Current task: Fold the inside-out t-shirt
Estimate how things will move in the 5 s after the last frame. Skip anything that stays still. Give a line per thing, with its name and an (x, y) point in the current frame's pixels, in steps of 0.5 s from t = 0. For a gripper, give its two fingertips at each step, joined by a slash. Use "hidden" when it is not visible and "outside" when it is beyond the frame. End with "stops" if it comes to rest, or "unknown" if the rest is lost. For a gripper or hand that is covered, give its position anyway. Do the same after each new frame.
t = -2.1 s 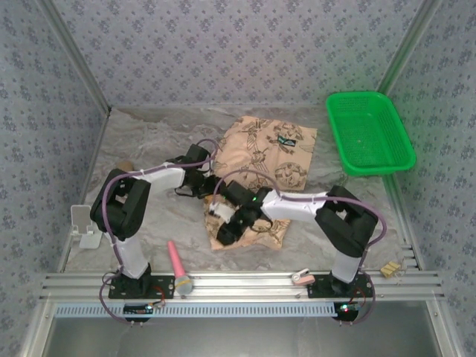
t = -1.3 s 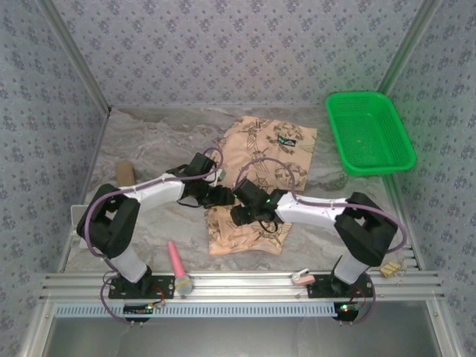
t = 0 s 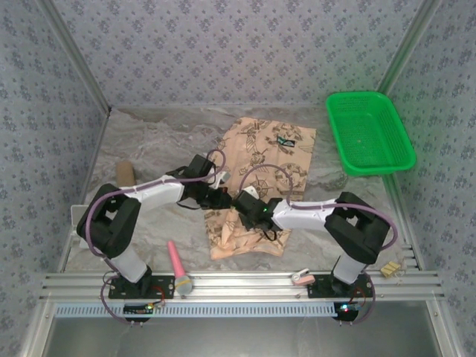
robot's left gripper: (232, 207)/(232, 207) (226, 207)/(228, 206) (224, 204)/(232, 203) (232, 209)/(232, 209) (226, 203)/(231, 203) (224, 202)/(232, 201) (213, 201)/(220, 199) (221, 197)/(230, 196) (232, 210)/(232, 210) (233, 218)/(240, 218) (233, 213)/(241, 213)
robot's right gripper: (251, 215)/(253, 214) (268, 214)/(271, 213) (250, 203)/(256, 201) (250, 208)/(252, 207) (247, 201)/(248, 201) (240, 217)/(240, 217) (252, 225)/(252, 225) (247, 207)/(254, 201) (252, 210)/(252, 210) (261, 213)/(270, 212) (251, 210)/(260, 208)

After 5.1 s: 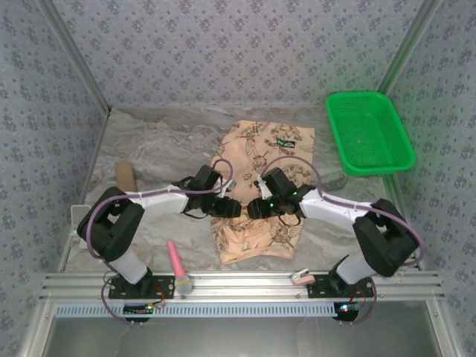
robot's left gripper: (233, 214)/(241, 214) (233, 202)/(241, 204) (237, 207)/(244, 210) (248, 198)/(249, 198) (238, 197)/(239, 196) (238, 206)/(240, 205) (239, 207)/(240, 206) (229, 217)/(233, 216) (221, 215)/(228, 215) (234, 210)/(241, 210) (254, 207)/(254, 207)
robot's right gripper: (250, 212)/(258, 210) (245, 187)/(249, 188) (254, 202)/(261, 204) (252, 216)/(252, 216) (255, 233)/(259, 230) (235, 222)/(244, 215) (245, 206)/(245, 206) (244, 230)/(244, 230) (245, 220)/(251, 216) (250, 204)/(250, 204) (272, 200)/(281, 199)

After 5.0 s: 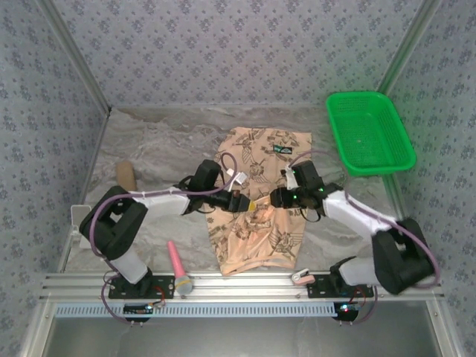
robot's left gripper: (254, 208)/(254, 208) (253, 208)/(253, 208) (248, 208)/(249, 207) (235, 205)/(240, 206) (236, 204)/(243, 209) (252, 203)/(259, 210) (250, 199)/(250, 200) (236, 195)/(236, 195) (240, 197)/(240, 196) (236, 194)/(236, 194) (214, 178)/(222, 175)
robot's right gripper: (272, 199)/(281, 199) (258, 216)/(266, 211) (255, 206)/(255, 206) (267, 199)/(267, 198) (270, 203)/(271, 203) (266, 203)/(266, 203) (269, 201)/(269, 201) (265, 198)/(273, 194) (250, 215)/(253, 202) (255, 206)/(255, 205) (277, 177)/(291, 172)

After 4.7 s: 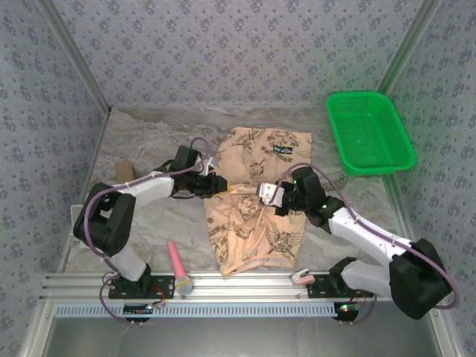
peach patterned t-shirt: (258, 198) (258, 198) (258, 198) (258, 192) (253, 176) (245, 161) (247, 155) (248, 132) (248, 138) (260, 136) (292, 105)
robot's left gripper: (227, 191)/(230, 190) (237, 179)/(246, 183) (284, 242)/(283, 256) (294, 247)/(294, 247) (264, 188)/(264, 188) (267, 172)/(267, 172) (269, 165)/(269, 165) (241, 96)/(241, 96) (224, 85)/(224, 85) (215, 72)/(215, 72) (194, 32)/(194, 32)
robot's right gripper: (259, 197)/(260, 195) (295, 171)/(313, 175) (312, 185)/(325, 199) (320, 182)/(329, 195) (315, 183)/(325, 195) (259, 221)/(274, 223) (243, 218)/(245, 218) (270, 151)/(270, 151) (309, 111)/(310, 111) (301, 63)/(302, 63) (310, 28)/(311, 28)

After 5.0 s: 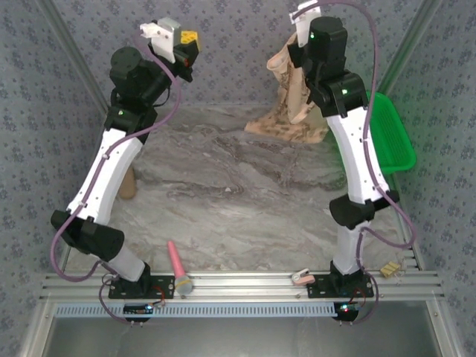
peach patterned t-shirt: (295, 103) (278, 160) (276, 169) (276, 170) (246, 177) (240, 178) (239, 178) (237, 179) (238, 181) stops
robot's left gripper: (195, 35)/(196, 35) (211, 177)/(222, 180) (218, 174)/(233, 174) (241, 186)/(247, 186) (203, 204)/(203, 204) (200, 204)/(212, 202) (218, 196)/(229, 196) (210, 191)/(210, 191) (206, 191)/(217, 191) (229, 186)/(238, 195) (238, 184)/(239, 184)
robot's right gripper: (308, 31)/(309, 31) (267, 206)/(272, 200) (269, 199)/(283, 195) (282, 189)/(293, 192) (276, 187)/(278, 187) (271, 183)/(283, 183) (236, 192)/(247, 189) (255, 186)/(258, 185) (252, 186)/(260, 183) (250, 202)/(261, 198) (239, 203)/(248, 196)

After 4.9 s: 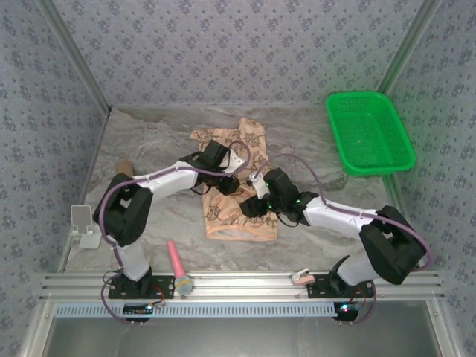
peach patterned t-shirt: (238, 181) (240, 190) (241, 192) (240, 191) (239, 191) (242, 197) (245, 204) stops
robot's left gripper: (236, 186)/(237, 187) (238, 185)/(238, 185) (235, 186)/(235, 186) (224, 190)/(232, 195) (232, 196)/(241, 206) (239, 195)/(239, 195) (238, 198)/(238, 198) (240, 200)/(240, 200) (236, 196)/(238, 196) (225, 189)/(231, 190) (233, 181)/(240, 188)
robot's right gripper: (242, 206)/(251, 199) (234, 200)/(242, 191) (247, 185)/(247, 185) (246, 198)/(246, 197) (247, 197)/(248, 197) (260, 190)/(262, 188) (269, 187)/(276, 181) (256, 209)/(261, 196) (254, 196)/(254, 196) (242, 179)/(242, 179) (242, 181)/(242, 181)

